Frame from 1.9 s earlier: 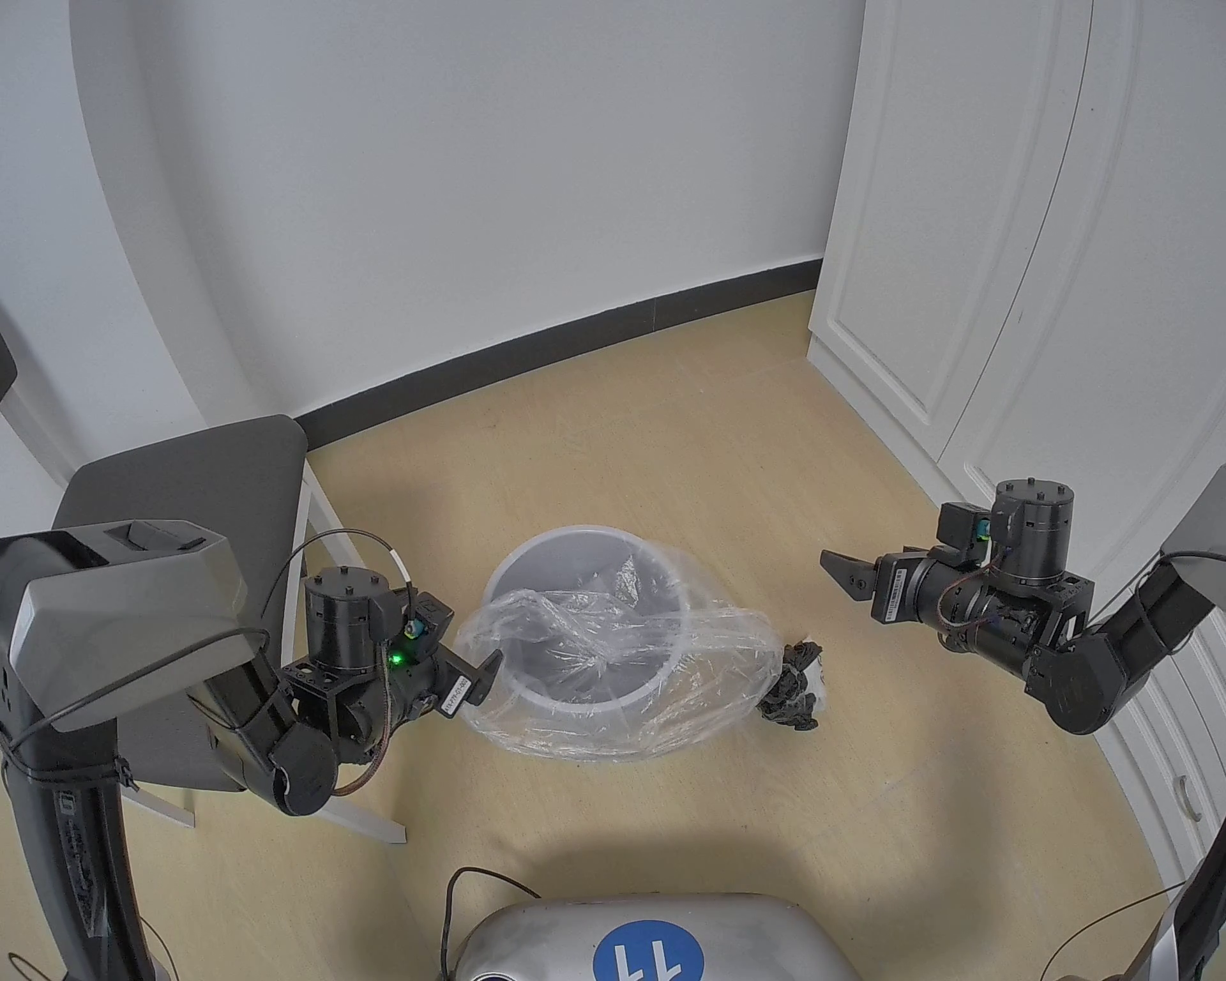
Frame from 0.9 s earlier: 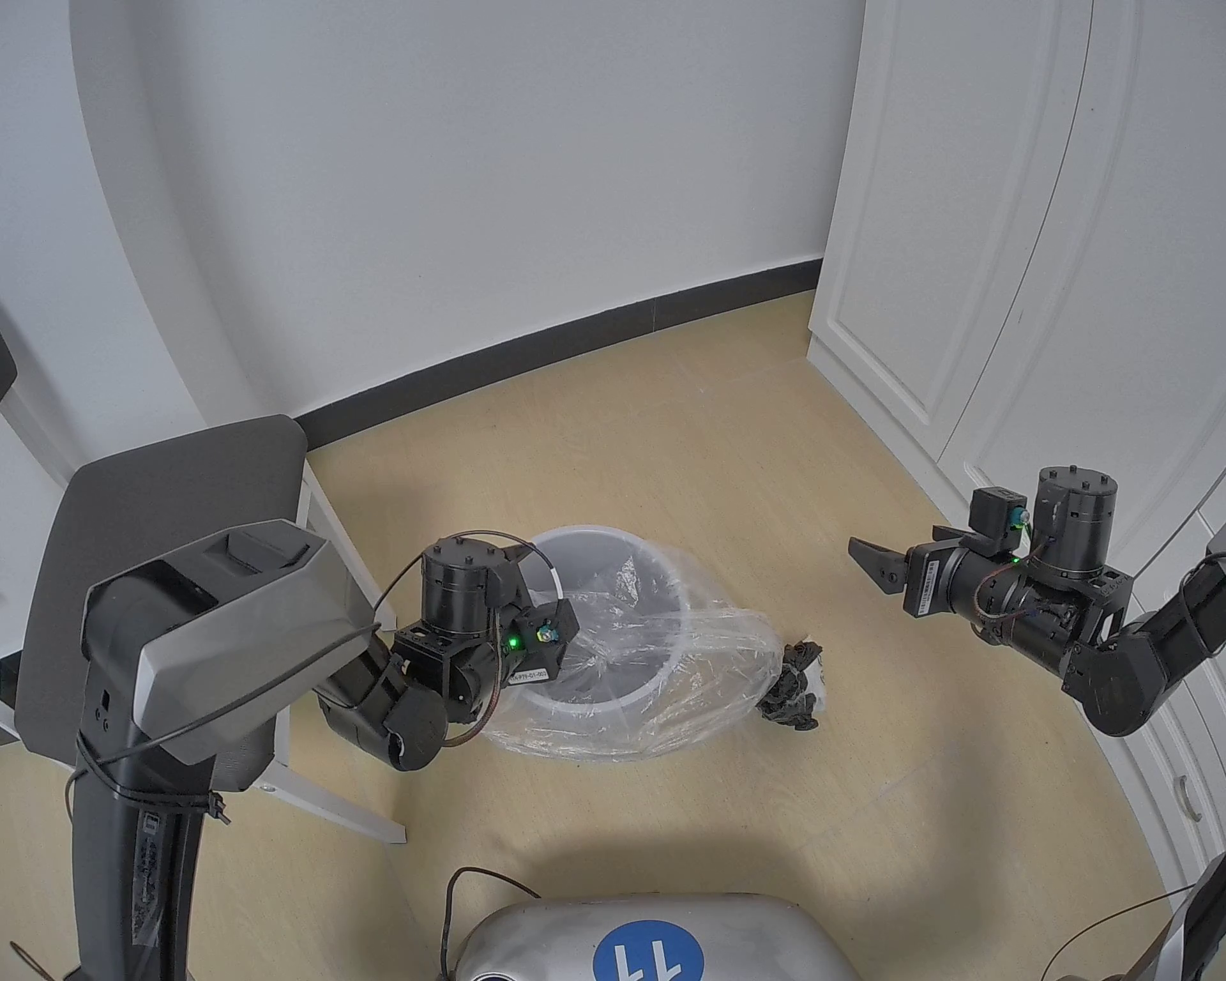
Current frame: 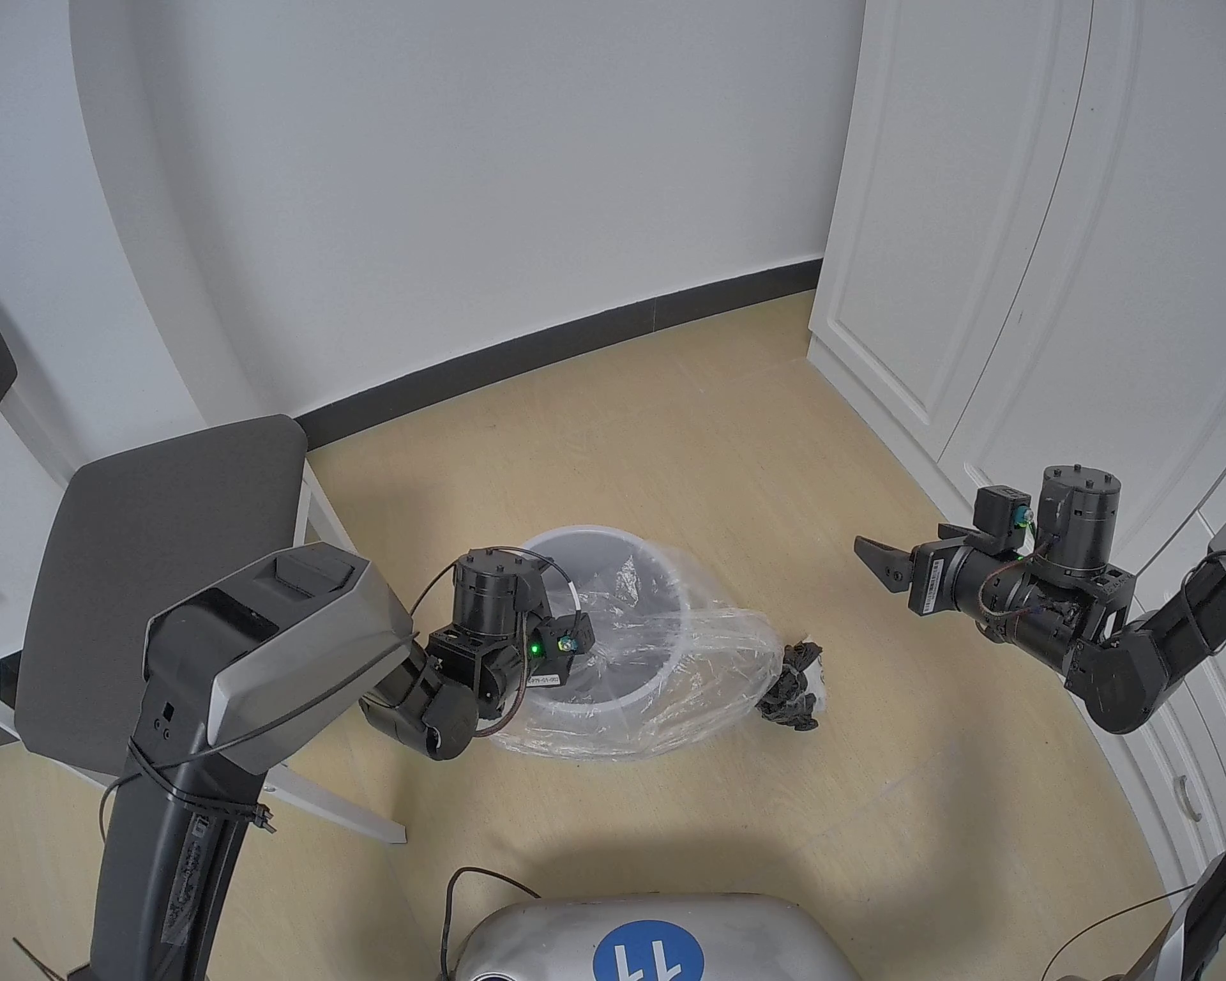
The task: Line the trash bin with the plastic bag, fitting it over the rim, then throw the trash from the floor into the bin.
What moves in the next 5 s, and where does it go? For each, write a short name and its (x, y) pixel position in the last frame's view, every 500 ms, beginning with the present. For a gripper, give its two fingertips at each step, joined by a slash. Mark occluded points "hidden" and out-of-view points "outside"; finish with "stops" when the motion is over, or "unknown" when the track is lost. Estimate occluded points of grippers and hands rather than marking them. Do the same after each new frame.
clear plastic bag: (621, 659) (619, 657) (613, 646) (607, 640) (601, 635) (595, 631) stops
robot's left gripper: (547, 564)/(569, 646) (560, 604)/(564, 615) (542, 559)/(545, 563) (543, 465)/(546, 468) (545, 492)/(548, 495) (518, 468)/(575, 514) (490, 465)/(553, 521) (442, 494)/(510, 554) (374, 498)/(471, 540) (346, 522)/(449, 547) (335, 546)/(436, 567)
robot's right gripper: (860, 542)/(939, 530) (861, 546)/(939, 534) (860, 534)/(938, 524) (862, 533)/(940, 524) (866, 529)/(944, 520) (867, 524)/(945, 517) (865, 530)/(942, 521) (829, 552)/(910, 540) (719, 588)/(810, 572) (661, 572)/(754, 561) (632, 592)/(717, 558)

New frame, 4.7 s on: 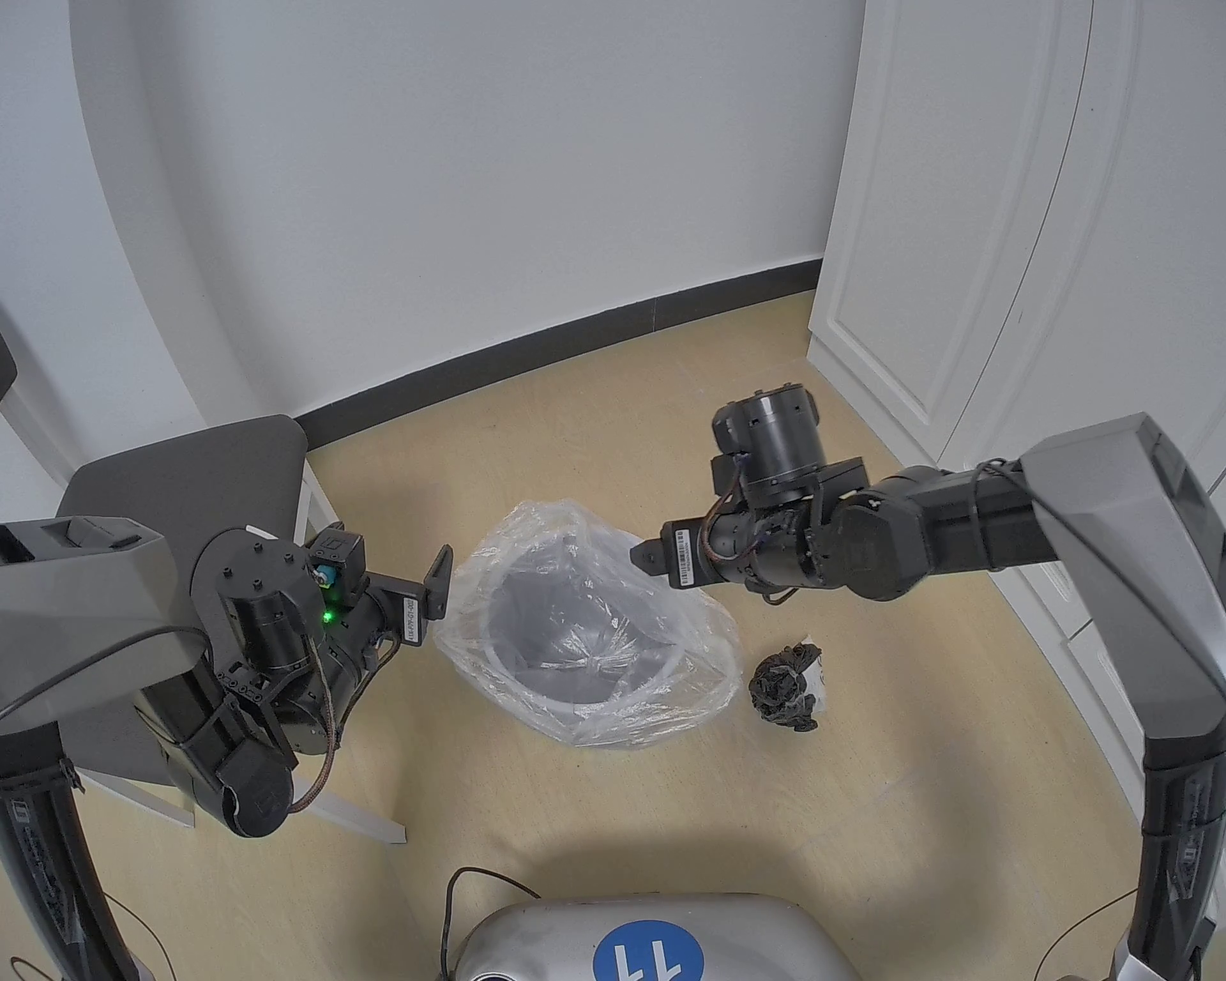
clear plastic bag: (588, 628) (588, 628) (598, 627) (600, 629) (603, 632) (605, 633) (603, 627) (607, 628) (611, 630) (613, 629) (605, 622)
crumpled black and white wrapper: (787, 686) (787, 686) (787, 686) (788, 687) (789, 687) (789, 688) (785, 688) (782, 704) (779, 720) stops
robot's left gripper: (341, 530)/(443, 551) (336, 550)/(436, 571) (335, 553)/(435, 574) (335, 559)/(435, 581) (338, 562)/(437, 584) (339, 562)/(438, 584) (337, 561)/(437, 583) (338, 560)/(438, 582) (339, 560)/(439, 583) (341, 562)/(440, 585) (359, 580)/(458, 605)
robot's right gripper: (638, 555)/(732, 540) (632, 611)/(714, 573) (683, 574)/(762, 545) (717, 569)/(794, 545) (733, 598)/(807, 577) (707, 561)/(786, 544) (664, 548)/(746, 523) (649, 528)/(729, 503) (677, 541)/(752, 523) (709, 531)/(783, 521) (656, 505)/(735, 499)

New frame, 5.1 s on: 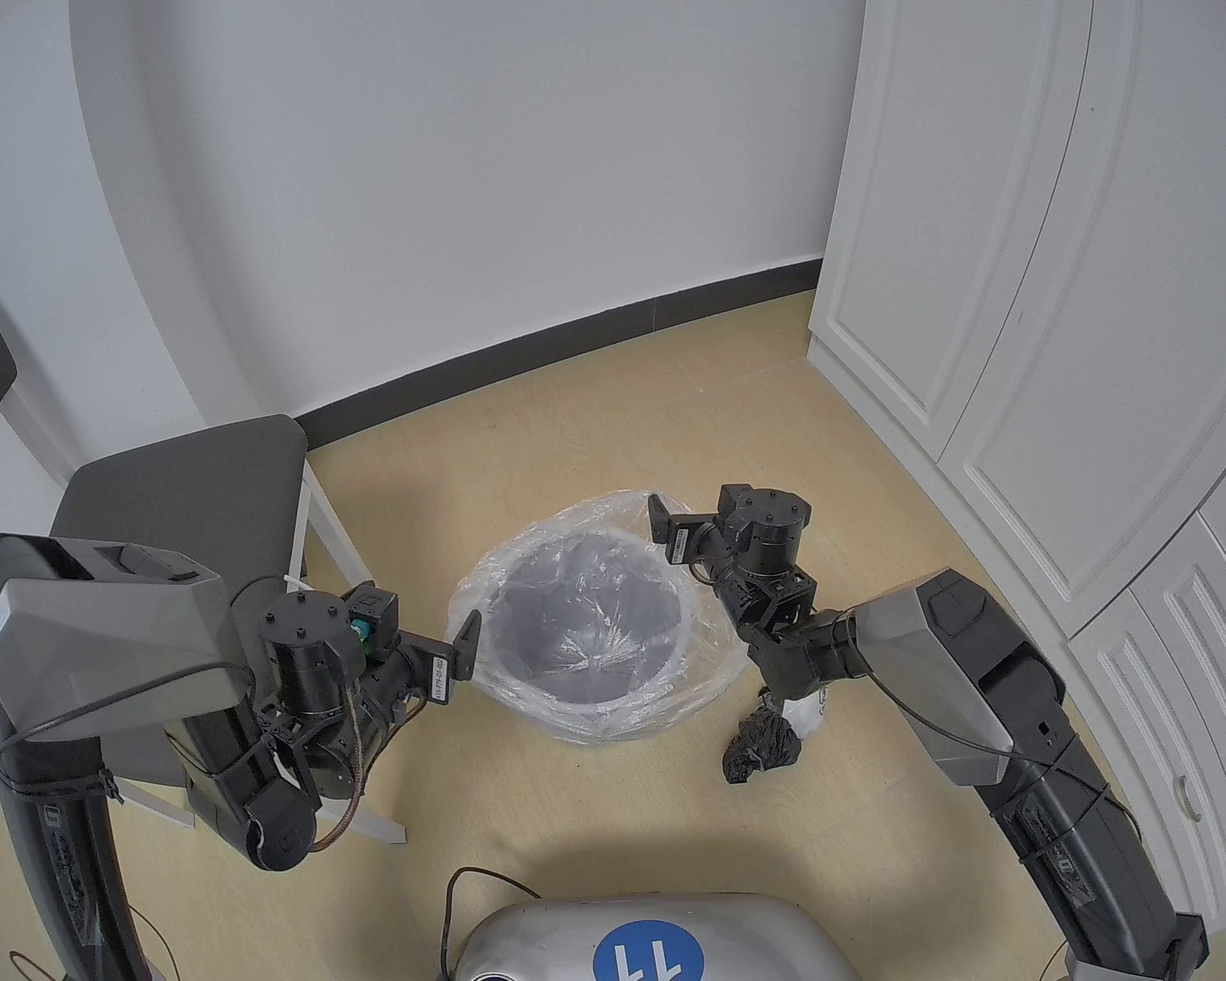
clear plastic bag: (603, 621) (609, 615) (598, 619) (596, 621) (600, 619) (598, 623) (596, 628) (597, 638) (608, 646) stops
gray round trash bin: (586, 627) (586, 627) (586, 627) (586, 627) (586, 627) (586, 627) (588, 627) (594, 633) (607, 642) stops
robot's left gripper: (372, 589)/(472, 616) (423, 547)/(517, 581) (440, 540)/(523, 574) (439, 519)/(517, 549) (436, 502)/(511, 526) (427, 504)/(501, 524) (426, 508)/(500, 526) (423, 516)/(496, 536) (424, 543)/(499, 569) (416, 519)/(493, 543) (417, 529)/(494, 553)
robot's right gripper: (656, 495)/(735, 493) (682, 475)/(759, 486) (639, 487)/(717, 495) (634, 488)/(713, 495) (655, 491)/(731, 498) (680, 514)/(752, 520) (693, 538)/(762, 544) (704, 553)/(772, 559) (731, 503)/(799, 513) (703, 488)/(774, 501) (671, 553)/(750, 561)

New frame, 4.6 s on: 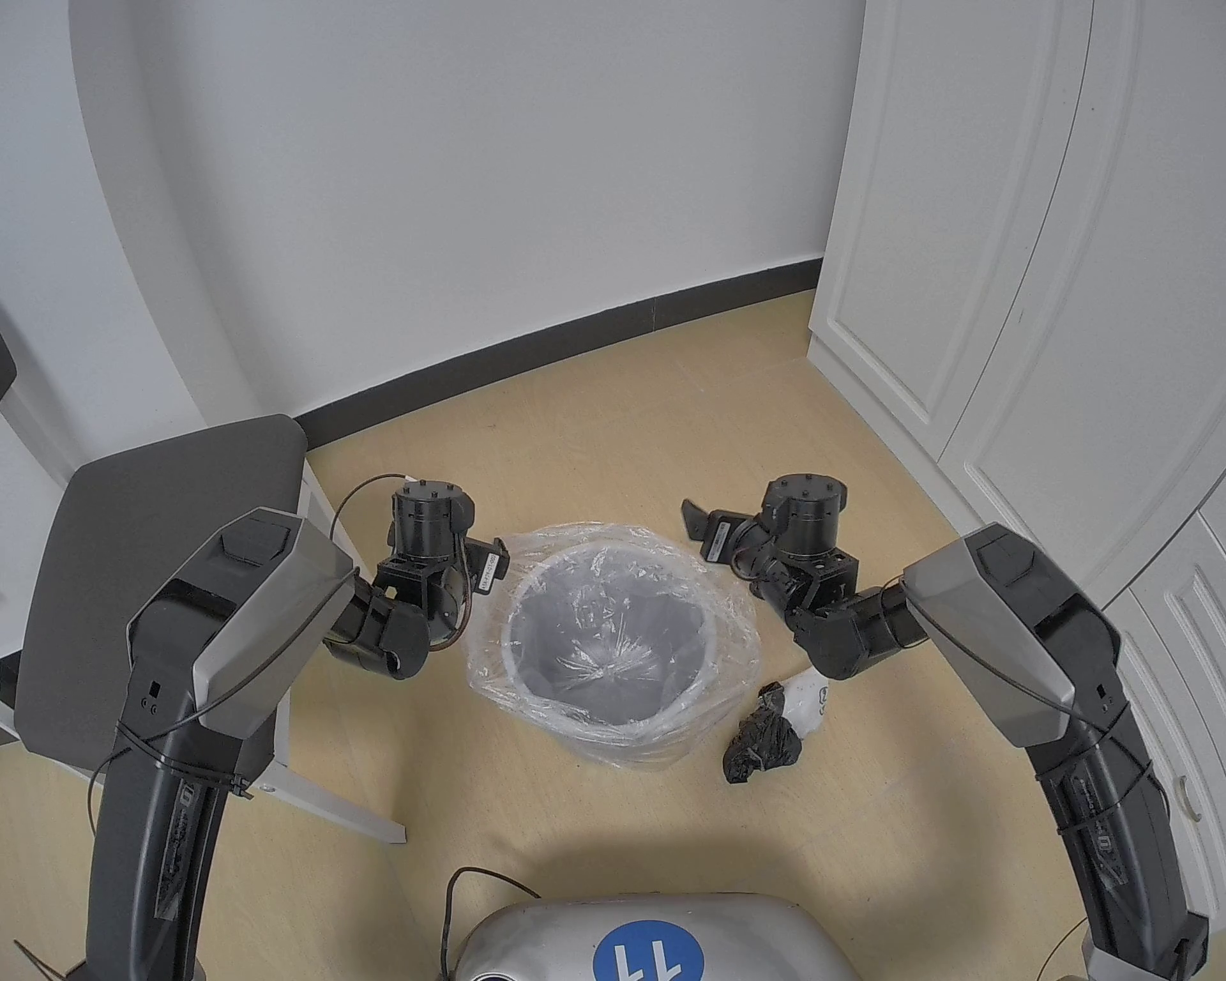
robot's left gripper: (416, 519)/(494, 543) (417, 531)/(494, 556) (416, 533)/(494, 558) (417, 534)/(494, 559) (417, 532)/(493, 555) (418, 539)/(493, 561) (418, 540)/(493, 561) (418, 538)/(493, 560) (412, 536)/(487, 556) (408, 569)/(482, 590) (404, 571)/(478, 592)
robot's right gripper: (689, 506)/(763, 518) (665, 557)/(744, 564) (679, 578)/(756, 576) (701, 568)/(776, 568) (701, 546)/(775, 549) (703, 570)/(781, 571) (709, 594)/(787, 591) (720, 571)/(794, 571) (698, 553)/(769, 556) (700, 600)/(769, 600) (710, 583)/(780, 584)

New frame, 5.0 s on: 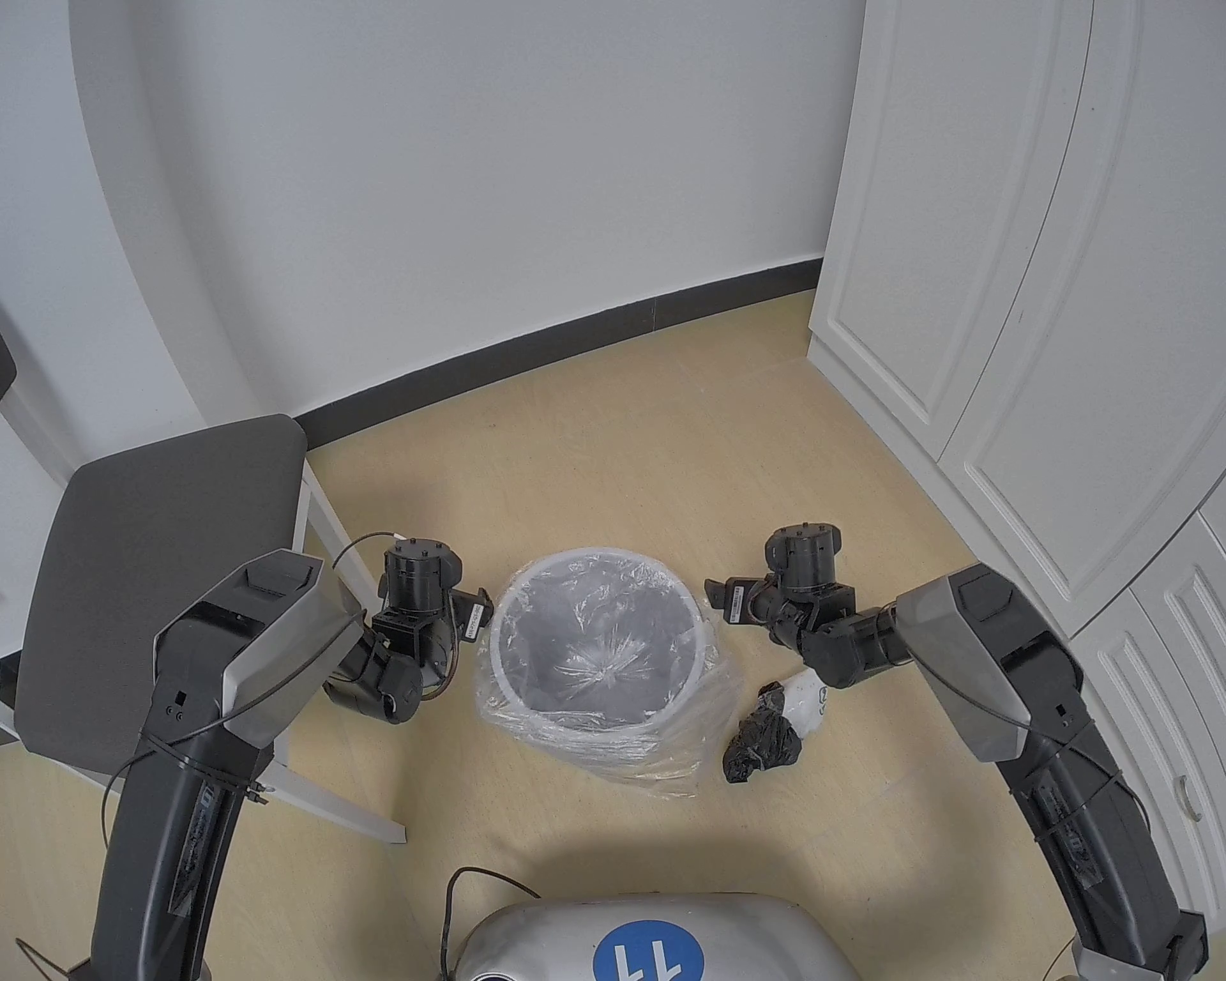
robot's left gripper: (404, 571)/(478, 592) (387, 560)/(466, 581) (400, 607)/(492, 624) (444, 638)/(541, 652) (463, 666)/(556, 682) (451, 692)/(542, 710) (452, 733)/(540, 762) (437, 716)/(525, 743) (414, 680)/(505, 703) (405, 676)/(495, 707) (403, 670)/(487, 694)
robot's right gripper: (710, 583)/(780, 584) (753, 592)/(826, 600) (783, 582)/(864, 592) (799, 584)/(884, 585) (810, 578)/(894, 577) (812, 585)/(896, 582) stops

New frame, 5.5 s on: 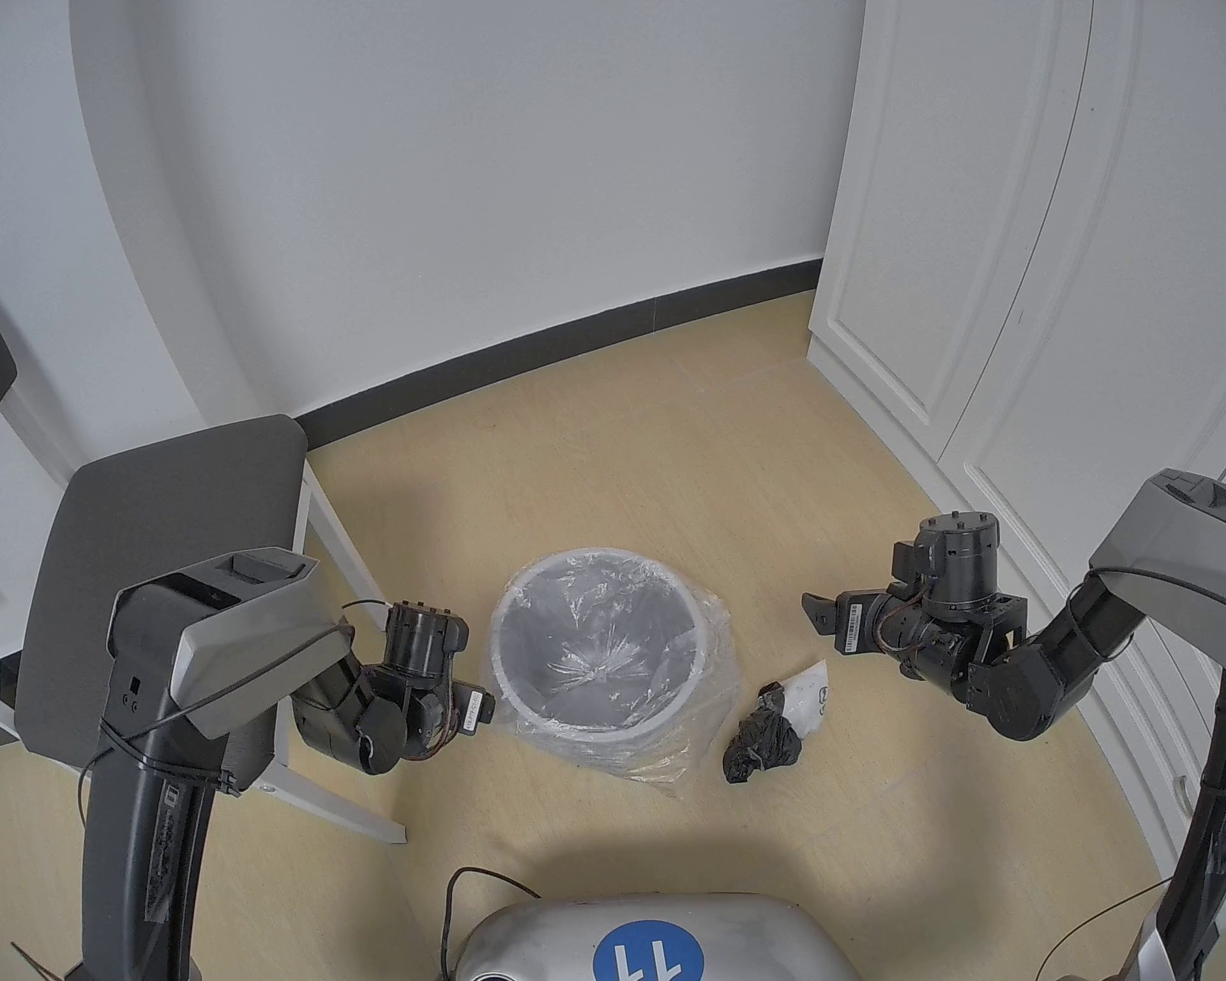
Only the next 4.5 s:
robot's left gripper: (405, 672)/(483, 695) (410, 671)/(485, 696) (382, 679)/(464, 704) (443, 677)/(534, 721) (544, 667)/(614, 739) (566, 686)/(617, 761) (580, 700)/(628, 775) (576, 671)/(627, 743) (591, 711)/(635, 782) (604, 729)/(646, 804)
robot's right gripper: (809, 598)/(893, 592) (809, 602)/(892, 595) (806, 604)/(889, 597) (805, 601)/(889, 594) (816, 586)/(898, 581) (829, 580)/(910, 574) stops

